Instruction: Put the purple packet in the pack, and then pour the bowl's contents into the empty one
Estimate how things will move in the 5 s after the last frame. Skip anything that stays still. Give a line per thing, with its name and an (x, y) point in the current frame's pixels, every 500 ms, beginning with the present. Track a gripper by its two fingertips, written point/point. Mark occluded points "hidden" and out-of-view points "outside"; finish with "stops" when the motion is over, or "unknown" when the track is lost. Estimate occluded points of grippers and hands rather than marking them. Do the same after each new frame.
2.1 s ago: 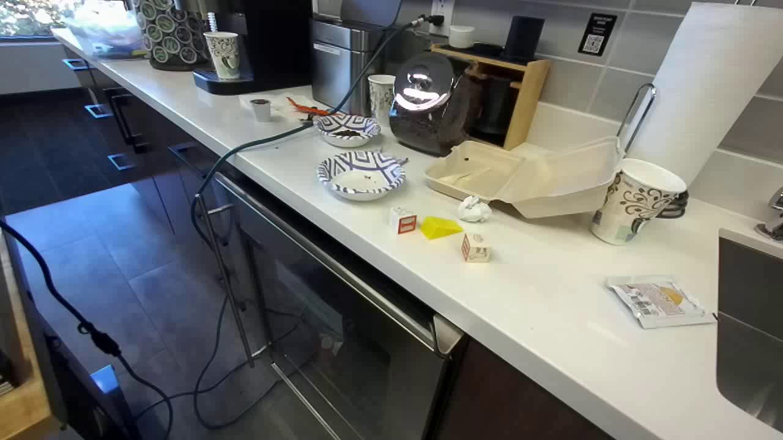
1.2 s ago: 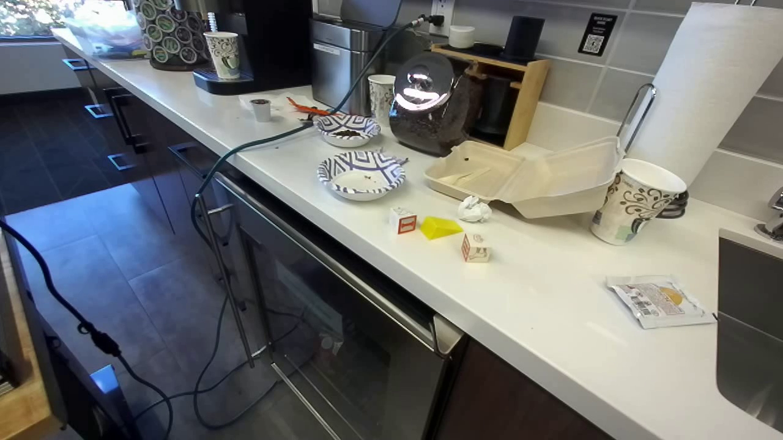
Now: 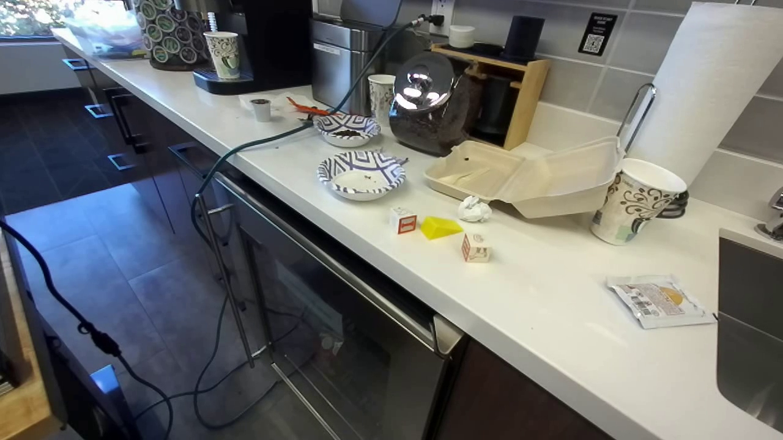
gripper: (241, 6)/outside (277, 55)/(268, 26) (309, 80)/(308, 44) (330, 96)/(333, 62) (370, 138)/(373, 114) (397, 134)/(391, 122) (397, 133)/(389, 122) (405, 139)/(381, 131) (403, 153)/(374, 143) (400, 158)/(377, 150) (391, 155)/(385, 153)

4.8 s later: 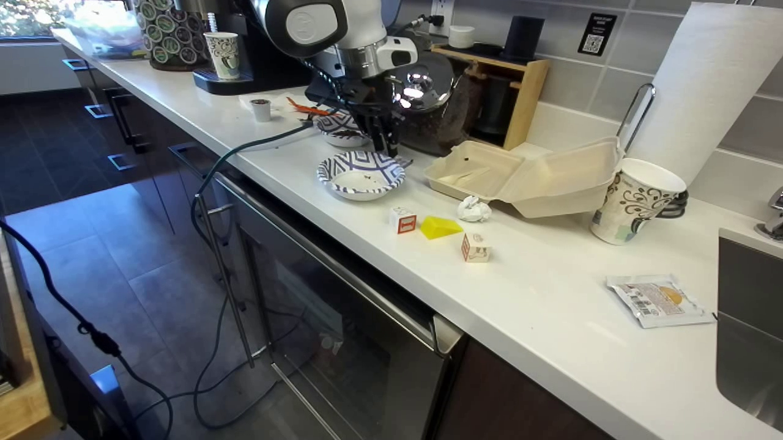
purple packet: (393, 159) (394, 157) (410, 132) (435, 132) (466, 123) (484, 121) (475, 141) (465, 170) (472, 174) stops
gripper: (395, 156)/(381, 152) (389, 154)/(388, 154) (408, 126)/(406, 126) (434, 118)/(433, 118) (471, 105)/(470, 104) (489, 108)/(488, 107) (483, 130)/(482, 129) (474, 155)/(471, 146) (478, 144)/(470, 119) (451, 107)/(434, 84) (375, 79)/(360, 58)

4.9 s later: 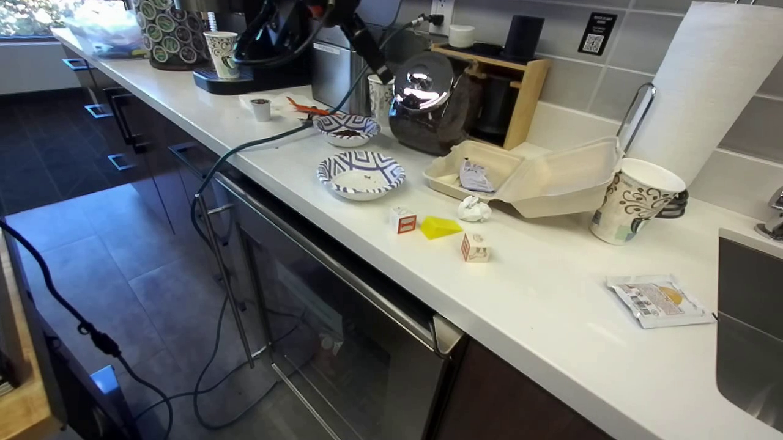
blue-patterned paper bowl: (347, 130) (347, 130) (347, 130) (347, 130) (347, 130) (347, 130) (348, 130) (349, 130) (351, 130) (344, 126) (333, 121)
gripper: (389, 81)/(373, 60) (322, 76)/(310, 56) (335, 101)/(322, 73) (340, 150)/(324, 118) (344, 139)/(325, 108) (343, 136)/(328, 107) (339, 143)/(330, 120) (343, 148)/(338, 129) (346, 141)/(345, 139) (348, 143)/(347, 142) (332, 127)/(331, 126)

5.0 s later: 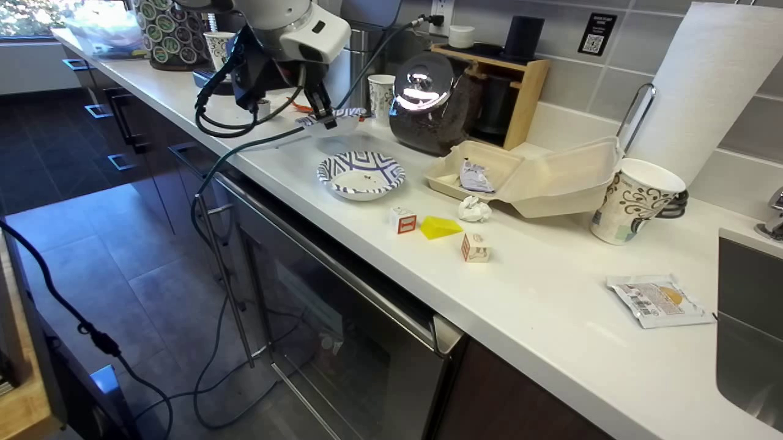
blue-patterned paper bowl: (333, 121) (319, 119) (318, 124) (334, 136) (352, 141) (372, 141) (369, 161) (365, 173) (366, 161) (370, 145) (379, 126)
dark brown food pieces: hidden hidden (317, 129) (332, 143) (343, 149) hidden hidden hidden hidden hidden hidden
gripper: (332, 127)/(331, 126) (314, 110)/(313, 109) (308, 147)/(308, 146) (315, 155)/(315, 154) (333, 169)/(333, 167) (359, 148)/(359, 147) (352, 161)/(352, 160) (348, 175)/(348, 174) (350, 159)/(350, 158) (353, 140)/(353, 140) (363, 117)/(364, 117)

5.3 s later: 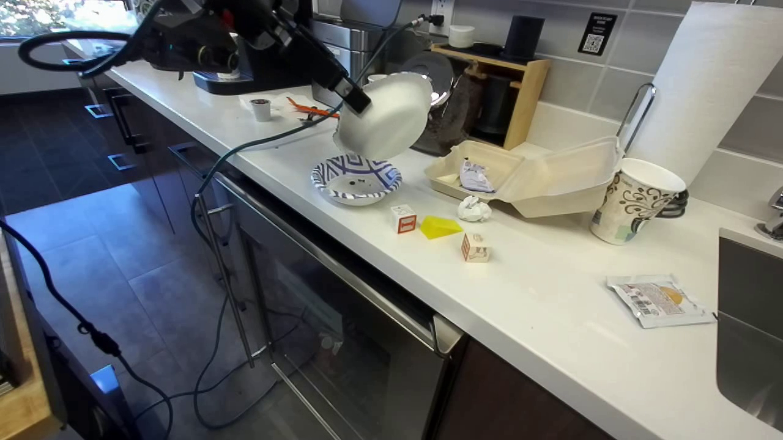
blue-patterned paper bowl: (384, 116) (384, 115) (381, 118) (380, 119) (375, 117) (368, 114) (367, 117) (373, 108) (379, 98) (383, 99) (396, 100)
dark brown food pieces: hidden hidden (372, 142) (369, 147) (365, 150) (360, 154) (355, 181) stops
gripper: (368, 106)/(368, 106) (370, 100)/(370, 100) (369, 103)/(369, 103) (365, 106)/(365, 106) (364, 103)/(364, 104) (356, 94)/(356, 95) (356, 97)/(356, 98) (358, 84)/(358, 85) (369, 63)/(369, 64) (379, 60)/(378, 62) (387, 82)/(387, 82)

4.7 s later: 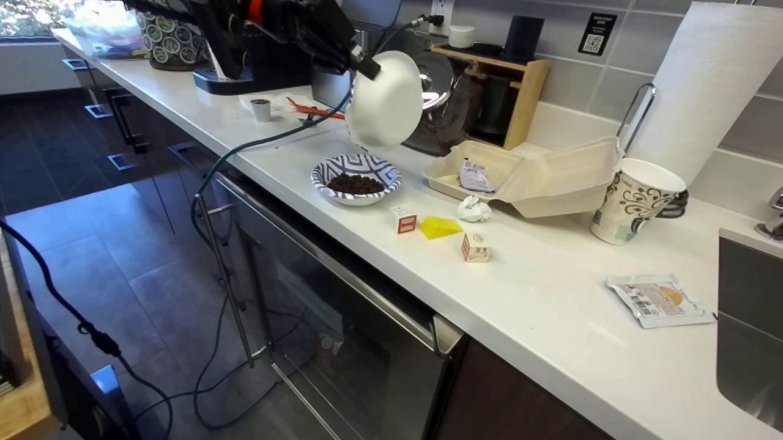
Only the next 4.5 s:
blue-patterned paper bowl: (384, 101) (406, 98) (387, 50) (360, 17) (308, 59) (294, 63) (304, 84) (318, 112) stops
gripper: (379, 73)/(379, 74) (399, 84)/(399, 85) (412, 3)/(411, 3) (363, 10)/(362, 10) (325, 79)/(324, 78) (302, 83)/(301, 82) (312, 98)/(311, 97) (330, 125)/(329, 124) stops

